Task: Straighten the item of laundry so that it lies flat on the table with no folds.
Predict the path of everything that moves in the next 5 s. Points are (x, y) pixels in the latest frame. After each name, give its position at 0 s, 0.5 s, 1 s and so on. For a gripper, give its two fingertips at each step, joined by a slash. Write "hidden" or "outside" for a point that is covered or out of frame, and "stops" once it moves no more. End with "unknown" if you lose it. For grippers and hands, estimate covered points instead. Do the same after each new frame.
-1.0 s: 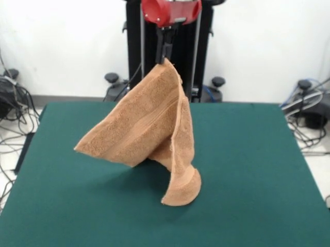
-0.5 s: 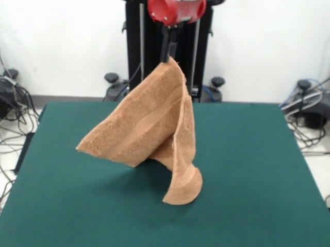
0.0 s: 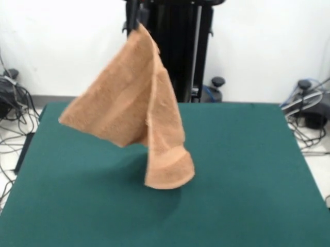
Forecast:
orange towel: (137, 106) (117, 96) (136, 96) (115, 90) (96, 90) (88, 89) (91, 83) (106, 86) (112, 89) (92, 88) (90, 90)
gripper: (142, 30)/(142, 30) outside outside outside outside outside outside outside outside outside outside

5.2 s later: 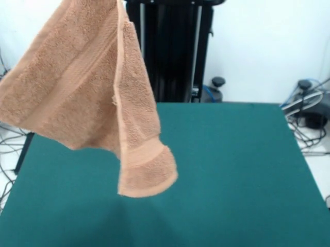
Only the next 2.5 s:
orange towel: (92, 92) (98, 109) (105, 134) (95, 136) (85, 135) (80, 132)
gripper: outside (109, 4)/(109, 4) (106, 33)/(106, 33) (98, 43)/(98, 43) (88, 34)/(88, 34) (79, 26)/(79, 26)

